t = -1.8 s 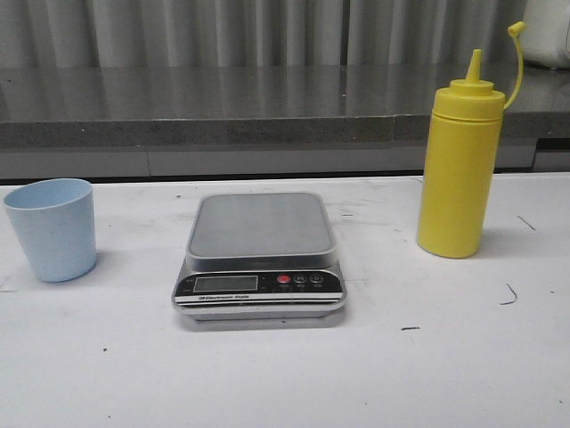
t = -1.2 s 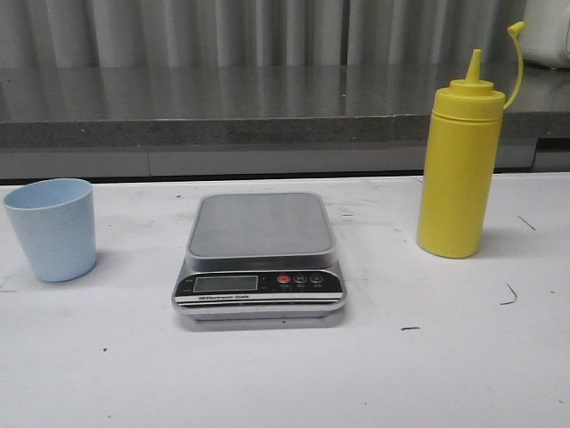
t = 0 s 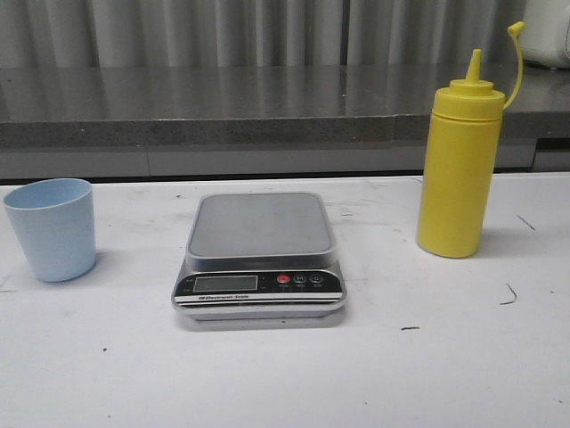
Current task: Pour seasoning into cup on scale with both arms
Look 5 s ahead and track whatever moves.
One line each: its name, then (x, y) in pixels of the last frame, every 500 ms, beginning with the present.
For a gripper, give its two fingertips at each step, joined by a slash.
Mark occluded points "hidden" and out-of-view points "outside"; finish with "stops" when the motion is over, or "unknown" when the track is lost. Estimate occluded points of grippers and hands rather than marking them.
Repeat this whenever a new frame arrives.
light blue plastic cup: (53, 229) (53, 229) (53, 229) (53, 229) (53, 229) (53, 229) (53, 229) (53, 229) (53, 229) (51, 221) (109, 159)
robot's left gripper: outside outside outside outside outside outside outside outside/(42, 202) (12, 236)/(53, 241) (29, 239)/(32, 239) (57, 147)/(59, 147)

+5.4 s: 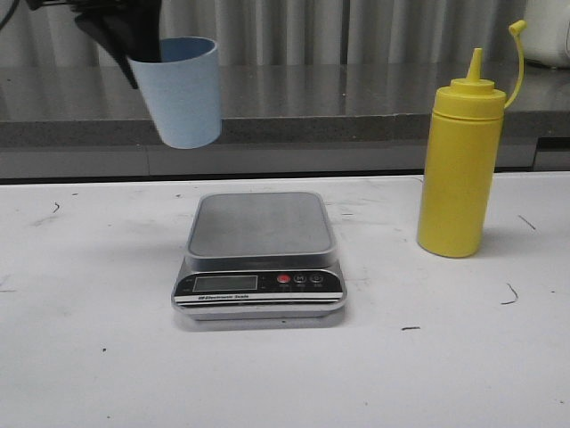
light blue plastic cup: (180, 92) (254, 131) (254, 152) (255, 173) stops
robot's left gripper: (154, 105)/(156, 105) (228, 140)/(231, 140) (227, 169)/(230, 169) (232, 180)/(234, 181) (220, 185)/(249, 189) (213, 112)/(251, 114) (117, 51)/(162, 52) outside outside outside outside

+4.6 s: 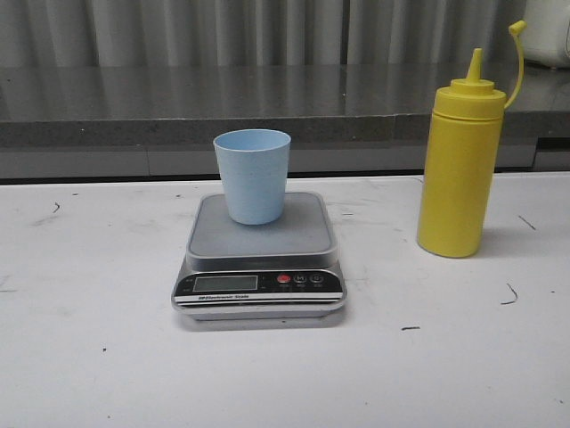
yellow squeeze bottle: (460, 164) (460, 164) (460, 164) (460, 164) (460, 164) (460, 164) (460, 164) (456, 141) (388, 97) (359, 48) (365, 43)
robot's right gripper: outside outside (513, 203)/outside (482, 230)/(546, 227) (450, 220)/(508, 217) (429, 195)/(483, 193) (432, 196)/(476, 194) (432, 188)/(471, 165) (376, 158)/(402, 121) (362, 100)/(374, 55) (381, 109)/(379, 64)

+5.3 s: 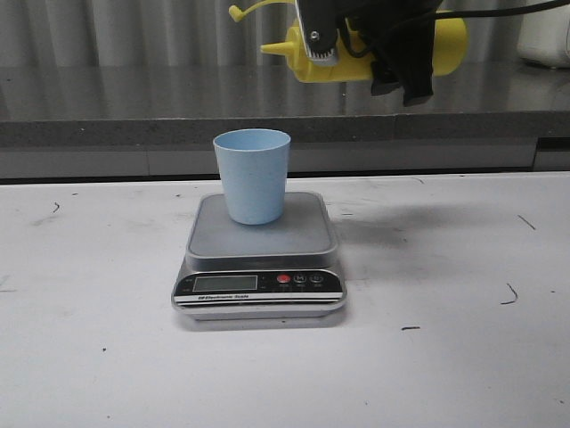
yellow squeeze bottle: (374, 48) (371, 41) (368, 34) (394, 24) (426, 12) (476, 37) (536, 87) (526, 124) (513, 146) (501, 159) (505, 166)
robot's right gripper: (391, 101)/(381, 56) (390, 83)/(374, 38) (389, 82)/(373, 38) (382, 84)/(380, 37) (411, 74)/(447, 38) (495, 93)/(543, 84) (503, 141)/(546, 133) (485, 175)/(528, 170) (480, 189)/(522, 182) (470, 200)/(511, 192) (466, 193)/(515, 186)

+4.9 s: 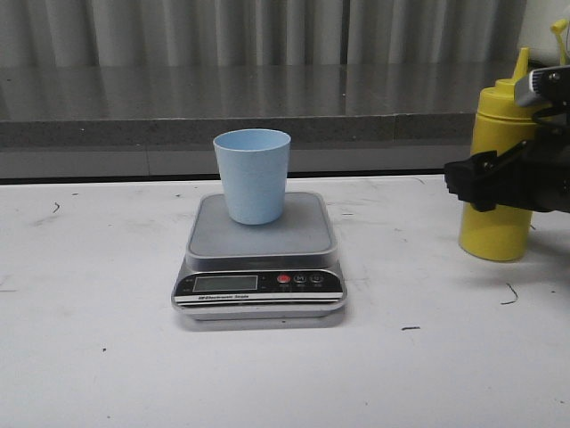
yellow squeeze bottle: (504, 165) (508, 168) (512, 171) stops
robot's right gripper: (468, 195)/(513, 187) (467, 208)/(519, 203) (516, 236)/outside outside outside stops

